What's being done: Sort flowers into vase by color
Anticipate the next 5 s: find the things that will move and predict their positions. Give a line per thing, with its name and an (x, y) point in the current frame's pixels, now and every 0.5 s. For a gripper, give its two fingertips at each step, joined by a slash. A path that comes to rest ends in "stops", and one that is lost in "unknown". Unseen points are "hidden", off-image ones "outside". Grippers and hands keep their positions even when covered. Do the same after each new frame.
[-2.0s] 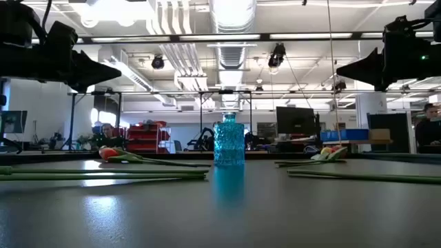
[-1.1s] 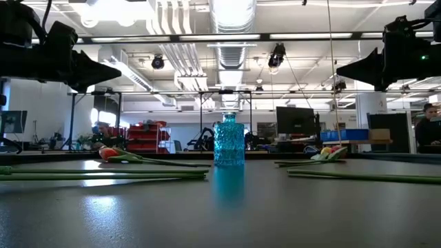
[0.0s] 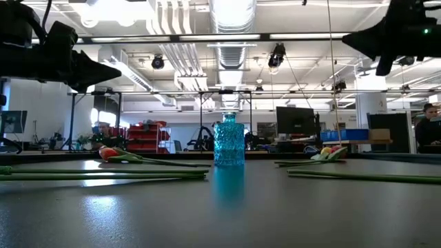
yellow tulip: (313, 158) (313, 158) (313, 158) (313, 158) (313, 157) (312, 156) (309, 157) (302, 156) (295, 155) (293, 155) (290, 156)
robot's left gripper: (120, 74)/(120, 74) (120, 74)/(120, 74) (120, 74)/(120, 74) (121, 69)/(121, 69) (121, 63)/(121, 63) (121, 67)/(121, 67) (121, 70)/(121, 70) (121, 71)/(121, 71) (121, 74)/(121, 74) stops
robot's right gripper: (337, 47)/(337, 47) (321, 50)/(321, 50) (315, 90)/(317, 90) (319, 128)/(330, 131) (315, 148)/(328, 152) (322, 156)/(331, 158) (320, 151)/(328, 152) (310, 159)/(321, 158) (298, 144)/(302, 144) (293, 154)/(308, 154) (296, 160)/(298, 160)

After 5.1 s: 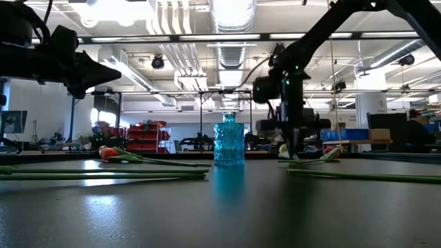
yellow tulip: (289, 156) (260, 93) (237, 68) (230, 69) (226, 79) (224, 87) (224, 92) (221, 97) (218, 101) stops
robot's left gripper: (121, 76)/(121, 76) (121, 79)/(121, 79) (122, 85)/(122, 85) (123, 86)/(123, 86) (123, 86)/(123, 86) (123, 88)/(123, 88) (123, 88)/(123, 88) (123, 89)/(123, 89) (125, 74)/(125, 74) (112, 93)/(112, 93) (121, 120)/(134, 113)
robot's right gripper: (293, 153)/(293, 153) (256, 89)/(257, 89) (237, 60)/(237, 60) (227, 73)/(227, 73) (226, 79)/(226, 79) (224, 87)/(224, 87) (224, 91)/(227, 91) (220, 86)/(229, 87) (225, 61)/(231, 63) (260, 71)/(260, 71) (288, 61)/(288, 61)

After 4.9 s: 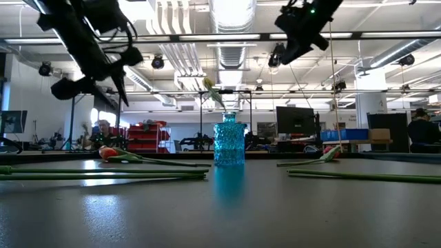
orange tulip: (139, 159) (139, 159) (142, 159) (145, 159) (141, 159) (138, 159) (138, 159) (138, 159) (138, 159) (139, 159) (149, 139)
dark purple tulip: (136, 158) (136, 158) (139, 158) (143, 158) (143, 157) (146, 156) (151, 157) stops
robot's left gripper: (118, 113)/(128, 108) (136, 149)/(151, 142) (152, 161)/(164, 155) (156, 162)/(164, 158) (162, 143)/(162, 143) (161, 139)/(168, 135) (142, 139)/(155, 131) (128, 156)/(142, 151) (124, 163)/(137, 157) (124, 165)/(134, 159) (133, 159)/(134, 159)
robot's right gripper: (284, 63)/(285, 63) (291, 54)/(291, 54) (291, 54)/(291, 54) stops

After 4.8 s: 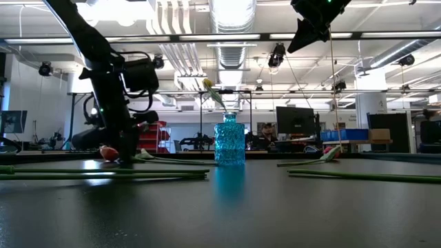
orange tulip: (140, 159) (162, 108) (182, 59) (192, 21) (190, 10) (190, 11) (191, 11) (204, 14) (228, 26) (227, 52) (229, 61)
robot's left gripper: (128, 163)/(130, 162) (154, 129)/(154, 129) (189, 41)/(189, 41) (194, 4)/(194, 4) outside outside outside outside (189, 12)/(188, 6) (171, 42)/(171, 40) (169, 52)/(169, 49)
robot's right gripper: (289, 52)/(289, 52) (285, 47)/(285, 47) (241, 20)/(241, 21) (201, 10)/(204, 20) (192, 4)/(193, 9) outside/(197, 4) (187, 3)/(188, 6) (199, 4)/(200, 4) (227, 36)/(227, 36) (225, 58)/(226, 58) (228, 67)/(228, 67)

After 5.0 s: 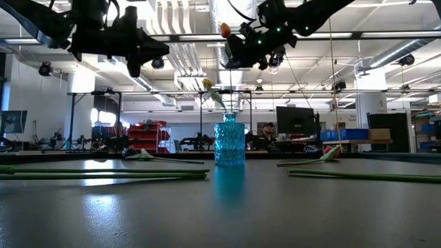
orange tulip: (229, 61) (225, 72) (224, 84) (223, 91) stops
long green flower stem: (376, 178) (376, 178) (376, 178) (376, 178) (376, 178) (376, 178) (376, 178) (376, 178) (376, 178) (382, 134) (391, 79)
robot's left gripper: (169, 52)/(169, 49) (170, 53)/(170, 50) (171, 50)/(171, 48) (169, 48)/(169, 46) (167, 49)/(166, 47) (151, 43)/(150, 40) (143, 38)/(142, 35) (142, 53)/(141, 51) (141, 54)/(140, 51) (141, 53)/(140, 51) (141, 50)/(141, 47)
robot's right gripper: (228, 67)/(228, 67) (224, 79)/(224, 79) (224, 92)/(225, 92) (222, 84)/(229, 86) (229, 28)/(236, 36) (197, 8)/(207, 25) (392, 19)/(393, 39) outside outside outside outside

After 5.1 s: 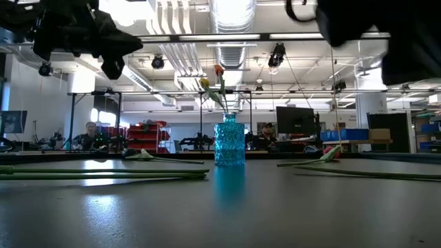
long green flower stem: (393, 68) (226, 22) (203, 10) hidden hidden hidden (160, 17) (188, 26) (205, 27) (204, 25) (203, 22)
robot's left gripper: (142, 43)/(141, 41) outside outside outside outside outside (171, 2)/(171, 2) (205, 10)/(205, 10) (224, 37)/(224, 37) (230, 19)/(230, 19) outside
robot's right gripper: outside outside outside outside outside outside outside outside outside outside outside/(228, 3)

